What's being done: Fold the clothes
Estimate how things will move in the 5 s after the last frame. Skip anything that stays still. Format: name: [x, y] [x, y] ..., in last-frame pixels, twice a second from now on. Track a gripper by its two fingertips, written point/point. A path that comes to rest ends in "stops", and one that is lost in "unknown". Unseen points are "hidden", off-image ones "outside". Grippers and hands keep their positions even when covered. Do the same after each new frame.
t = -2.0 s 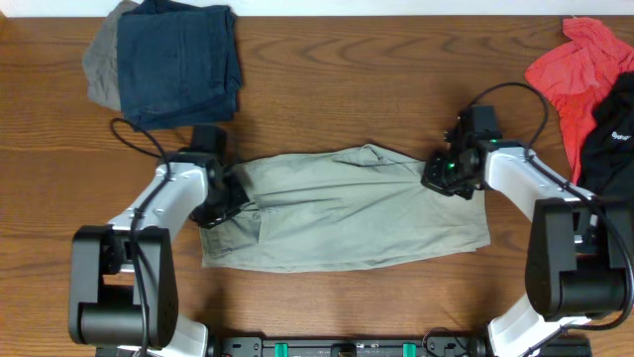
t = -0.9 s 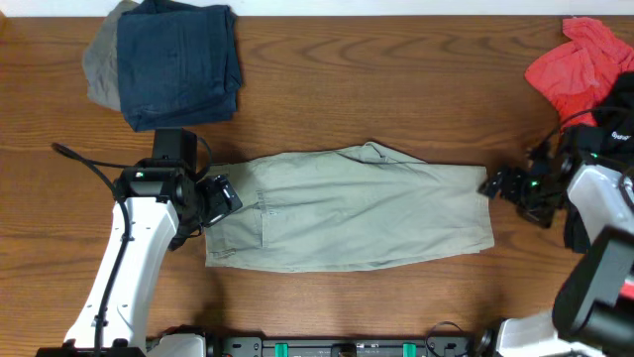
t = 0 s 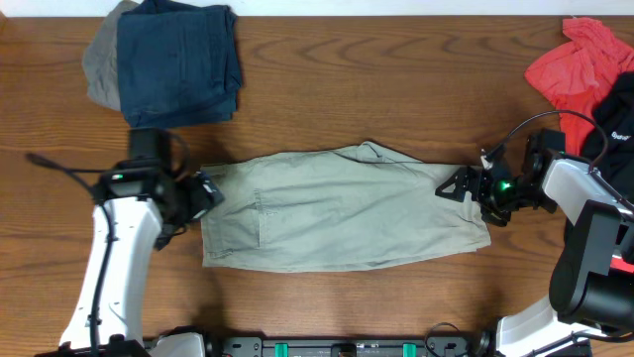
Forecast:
khaki shorts: [342, 209] [342, 209] [342, 209] [331, 213] [320, 216] [309, 219] [317, 218] [349, 218] stops
left gripper: [178, 220]/[202, 177] [166, 230]/[198, 188] [176, 236]/[205, 198] [182, 218]/[202, 191] [188, 201]/[199, 184] [193, 183]/[196, 178] [258, 176]/[263, 173] [350, 189]/[356, 189] [362, 198]/[368, 198] [351, 196]/[357, 196] [339, 193]/[345, 193]
right gripper: [451, 200]/[436, 192] [454, 198]/[439, 190] [481, 206]/[468, 185] [481, 211]/[468, 187] [481, 216]/[468, 189] [481, 220]/[468, 190] [474, 215]/[460, 190] [464, 211]/[450, 196] [461, 220]/[452, 212] [449, 221]/[443, 207] [437, 222]/[434, 202]

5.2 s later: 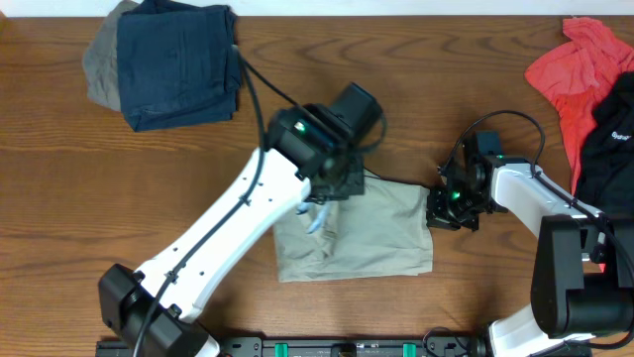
khaki shorts: [349, 221] [356, 221] [357, 220] [359, 218] [363, 216] [362, 217] [361, 218] [359, 220] [362, 220] stops
left gripper: [335, 192]/[341, 192] [368, 201]/[374, 201] [379, 202]/[385, 202] [387, 201]/[393, 201] [385, 201]/[398, 200] [343, 196]/[385, 194] [327, 185]/[357, 183] [310, 175]/[329, 173] [270, 170]/[303, 163] [269, 188]/[313, 178] [284, 231]/[314, 223]
right gripper: [432, 222]/[431, 200] [429, 222]/[429, 200] [429, 222]/[429, 200] [431, 223]/[431, 201] [439, 223]/[436, 203] [453, 212]/[443, 205] [432, 226]/[428, 215] [410, 240]/[413, 224] [410, 224]/[407, 213] [412, 190]/[402, 181] [423, 193]/[418, 179]

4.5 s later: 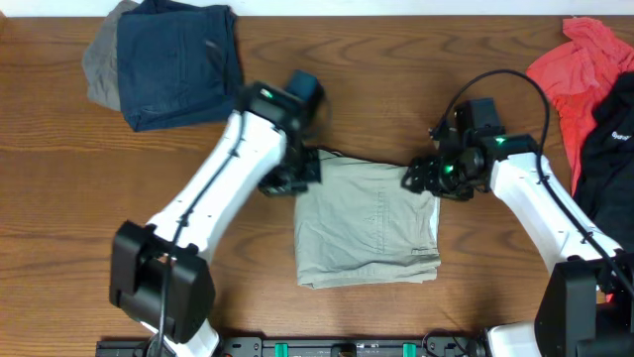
khaki shorts: [365, 220] [364, 223] [363, 224] [363, 224] [361, 224] [364, 224] [366, 224] [367, 225] [366, 226] [335, 189] [280, 102]
left gripper: [269, 188]/[313, 178] [284, 231]/[314, 223] [277, 246]/[309, 238] [271, 228]/[307, 216] [303, 203]/[331, 198] [257, 199]/[292, 186] [257, 207]/[282, 184] [306, 217]/[308, 193] [311, 207]/[311, 195] [286, 162]/[287, 156] [249, 81]/[249, 75]
right gripper: [412, 190]/[402, 181] [423, 193]/[418, 179] [448, 184]/[446, 171] [439, 194]/[433, 184] [414, 268]/[409, 260] [425, 247]/[419, 239] [451, 216]/[442, 206] [480, 188]/[468, 176] stops

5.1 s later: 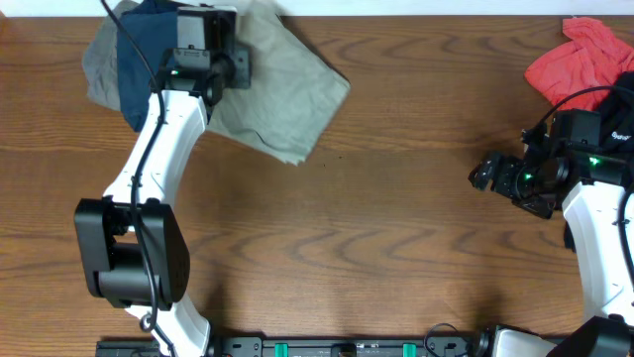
khaki shorts: [271, 87] [241, 55] [236, 47] [234, 37] [229, 34] [212, 49] [196, 63] [196, 63] [196, 63] [196, 61] [194, 57]
left gripper: [241, 69]/[241, 63] [214, 40]/[213, 34] [211, 31]/[209, 25] [211, 21]/[209, 15] [202, 17]/[200, 11] [164, 29]/[162, 24] [127, 42]/[125, 36] [138, 65]/[134, 55] [150, 89]/[143, 74] [154, 97]/[147, 81] [147, 81]/[142, 69]

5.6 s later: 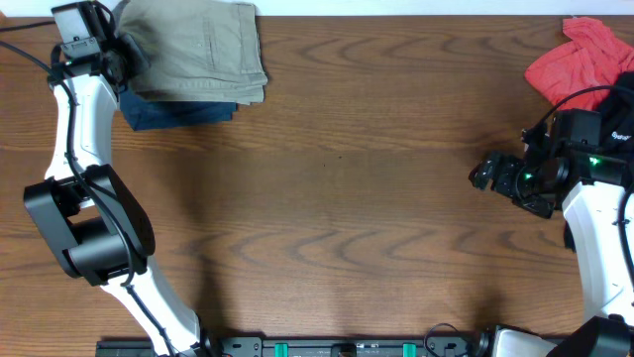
khaki shorts: [192, 51] [180, 55] [180, 64] stops
left gripper: [140, 61]/[137, 56] [126, 58]/[124, 52] [121, 83]/[109, 60] [127, 121]/[131, 87] [134, 159]/[154, 114] [149, 263]/[205, 236] [152, 261]/[212, 245] [161, 207]/[223, 211] [161, 194]/[217, 191] [153, 200]/[207, 192] [153, 202]/[208, 194]

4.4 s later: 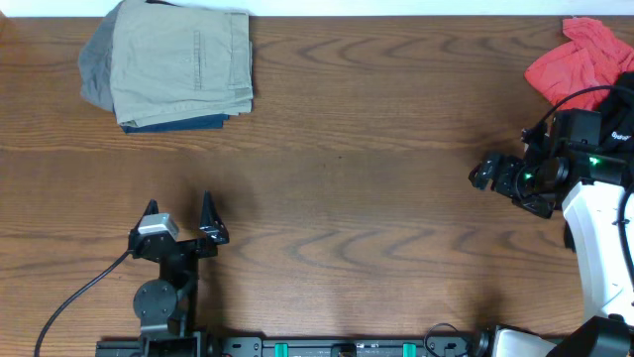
right gripper: [480, 189]/[470, 178] [480, 189]/[470, 178] [480, 189]/[470, 178] [486, 191]/[481, 170] [485, 192]/[499, 164] [455, 190]/[513, 182] [451, 198]/[510, 187] [446, 204]/[504, 193] stops

